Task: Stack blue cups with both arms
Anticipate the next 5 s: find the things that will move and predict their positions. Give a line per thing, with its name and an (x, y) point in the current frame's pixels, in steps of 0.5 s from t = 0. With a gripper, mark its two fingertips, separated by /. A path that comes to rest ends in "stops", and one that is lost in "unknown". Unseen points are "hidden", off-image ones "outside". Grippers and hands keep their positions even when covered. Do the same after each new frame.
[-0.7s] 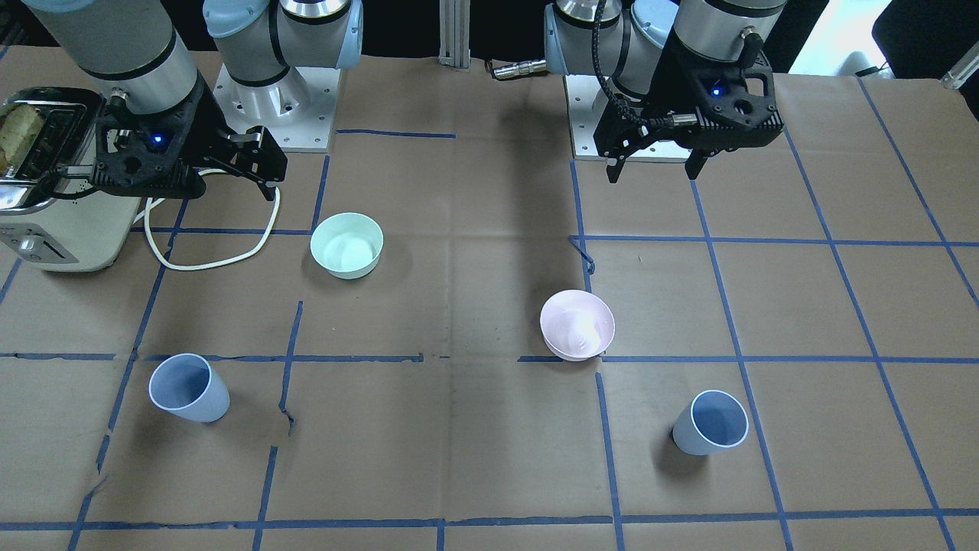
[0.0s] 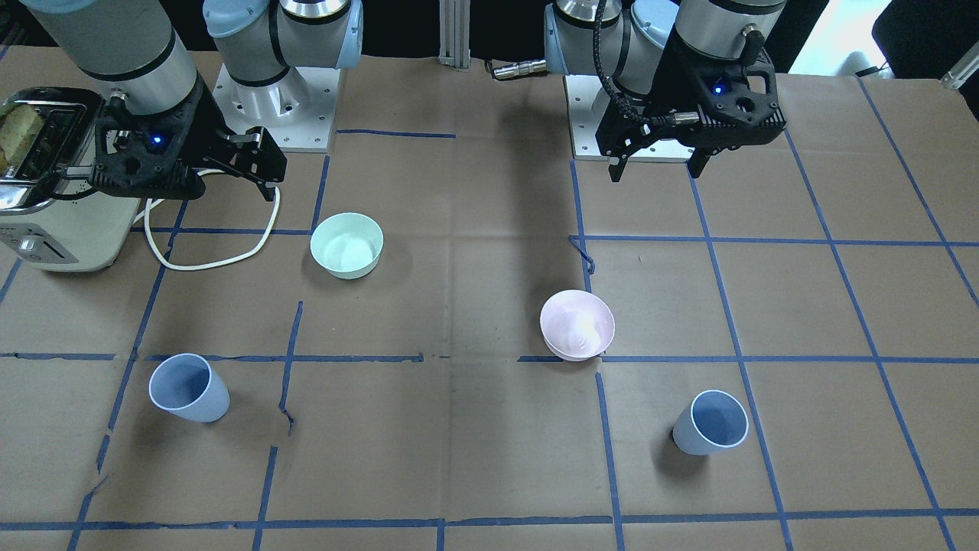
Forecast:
blue cup: (190, 387) (190, 387) (190, 387) (190, 387) (190, 387) (190, 385) (191, 379) (182, 357) (167, 326) (152, 295) (166, 300)
blue cup: (710, 422) (710, 422) (710, 422) (710, 422) (710, 422) (707, 424) (701, 428) (647, 425) (563, 416) (478, 408) (459, 406)
robot's left gripper: (688, 175)/(617, 178) (685, 191)/(614, 193) (707, 273)/(637, 276) (726, 367)/(659, 367) (719, 422)/(657, 421) (693, 439)/(657, 439) (676, 442)/(670, 442) (593, 446)/(589, 446) (461, 424)/(457, 424) (438, 412)/(423, 414) (468, 377)/(408, 386)
robot's right gripper: (268, 199)/(192, 195) (214, 226)/(136, 222) (108, 308)/(25, 306) (113, 360)/(36, 358) (156, 373)/(88, 369) (178, 373)/(116, 370) (173, 371)/(146, 370) (156, 381)/(152, 380) (125, 351)/(121, 351) (111, 285)/(107, 284) (115, 283)/(111, 283)

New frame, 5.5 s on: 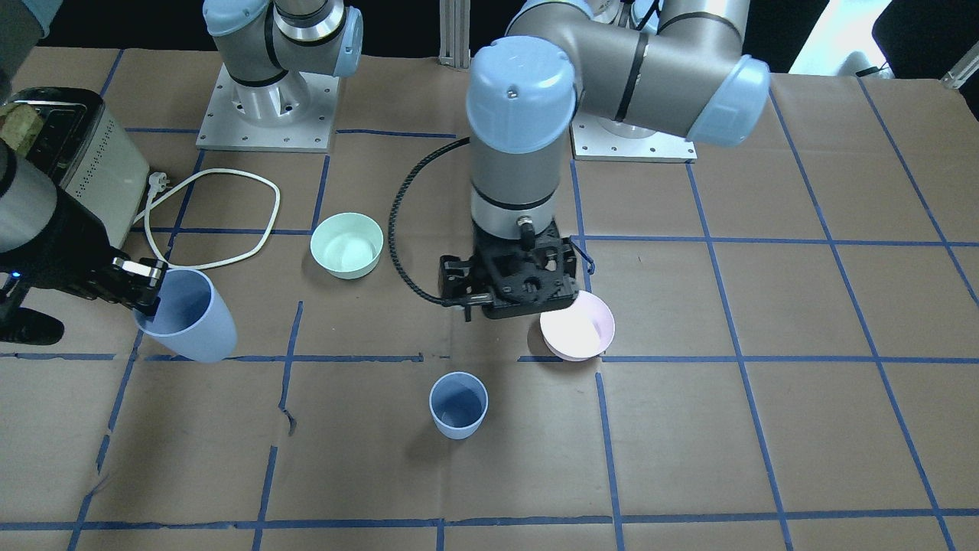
blue cup: (188, 315) (303, 325) (418, 335) (459, 366) (464, 378) (462, 386) stops
robot's left gripper: (539, 307)/(470, 317) (667, 232)/(594, 238) (683, 176)/(608, 176) (682, 194)/(608, 193) (679, 195)/(606, 196) (673, 194)/(601, 191) stops
robot's right gripper: (153, 308)/(148, 307) (251, 323)/(247, 322) (387, 320)/(383, 319) (436, 349)/(432, 348) (439, 369)/(435, 368) (435, 371)/(432, 370) (443, 391)/(420, 384) (436, 388)/(367, 368) (323, 296)/(246, 282) (282, 213)/(208, 203) (276, 217)/(202, 207)

